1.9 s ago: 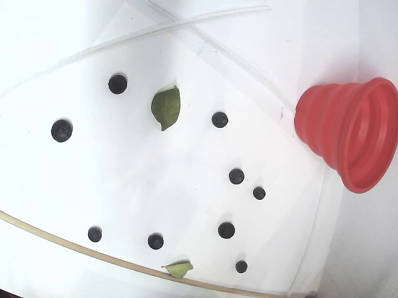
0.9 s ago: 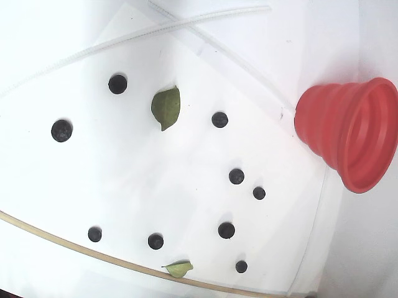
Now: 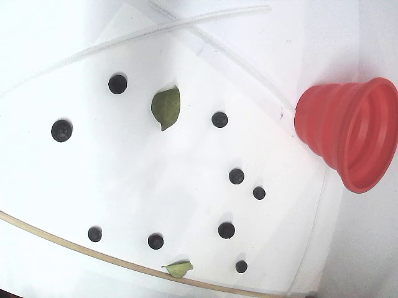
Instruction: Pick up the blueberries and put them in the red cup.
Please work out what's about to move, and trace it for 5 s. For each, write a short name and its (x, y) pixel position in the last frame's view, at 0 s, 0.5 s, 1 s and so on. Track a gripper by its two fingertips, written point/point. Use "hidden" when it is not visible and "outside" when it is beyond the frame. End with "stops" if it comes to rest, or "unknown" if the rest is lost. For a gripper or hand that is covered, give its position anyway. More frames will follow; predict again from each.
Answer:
black gripper with pink tips: outside outside outside outside outside outside outside (354, 287)/(362, 295) (325, 267)/(335, 284) (302, 252)/(312, 273) (285, 243)/(294, 260)

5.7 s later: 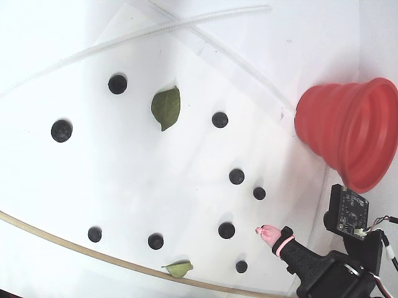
black gripper with pink tips: (261, 231)/(270, 243) (248, 223)/(258, 235) (236, 215)/(246, 227) (229, 205)/(239, 217) (227, 194)/(237, 205) (225, 184)/(235, 195) (219, 177)/(234, 189) (221, 169)/(246, 184) (222, 167)/(248, 183) (226, 168)/(247, 182) (222, 174)/(238, 185)

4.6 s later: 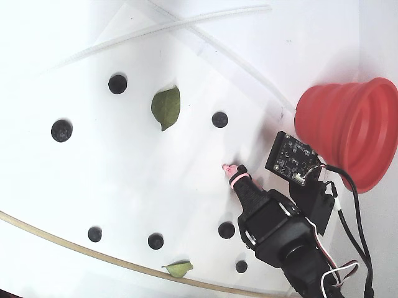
blueberry: hidden hidden hidden hidden hidden hidden (294, 217) (309, 210) (327, 204) (350, 196) (370, 184)
black gripper with pink tips: (226, 168)/(247, 182) (221, 175)/(236, 186) (225, 181)/(238, 192) (237, 191)/(249, 203) (246, 201)/(259, 213) (259, 208)/(273, 221) (278, 208)/(290, 221) (301, 200)/(313, 215) (320, 193)/(331, 209) (343, 185)/(353, 201) (366, 173)/(373, 189)

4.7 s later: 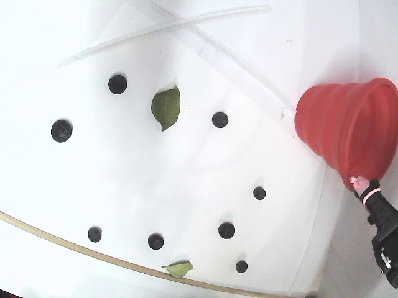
blueberry: (361, 192) (376, 178) hidden hidden hidden hidden hidden hidden hidden hidden hidden
black gripper with pink tips: (354, 181)/(364, 197) (373, 168)/(379, 184) (372, 163)/(382, 187) (368, 178)/(379, 201) (351, 199)/(363, 223) (326, 213)/(341, 233) (300, 228)/(319, 244) (291, 226)/(313, 241) (282, 222)/(306, 237) (268, 220)/(291, 233) (260, 215)/(281, 227)

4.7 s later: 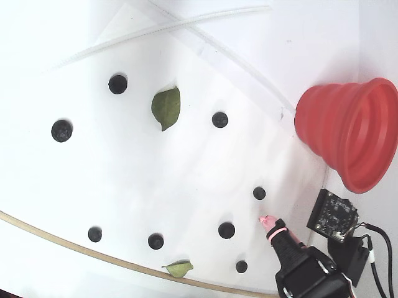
black gripper with pink tips: (263, 220)/(285, 232) (258, 211)/(278, 223) (252, 203)/(271, 214) (249, 195)/(266, 206) (247, 188)/(265, 199) (246, 185)/(264, 197) (248, 184)/(265, 196) (249, 186)/(263, 196) (249, 190)/(262, 199) (255, 197)/(267, 207) (263, 206)/(274, 216)

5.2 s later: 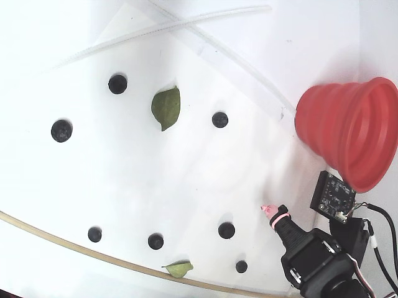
black gripper with pink tips: (266, 209)/(277, 219) (276, 212)/(288, 223) (286, 215)/(298, 227) (310, 202)/(321, 216) (347, 186)/(355, 203) (360, 171)/(366, 189) (362, 161)/(370, 181) (356, 155)/(367, 176) (340, 151)/(358, 170) (322, 148)/(349, 165) (300, 146)/(331, 159)

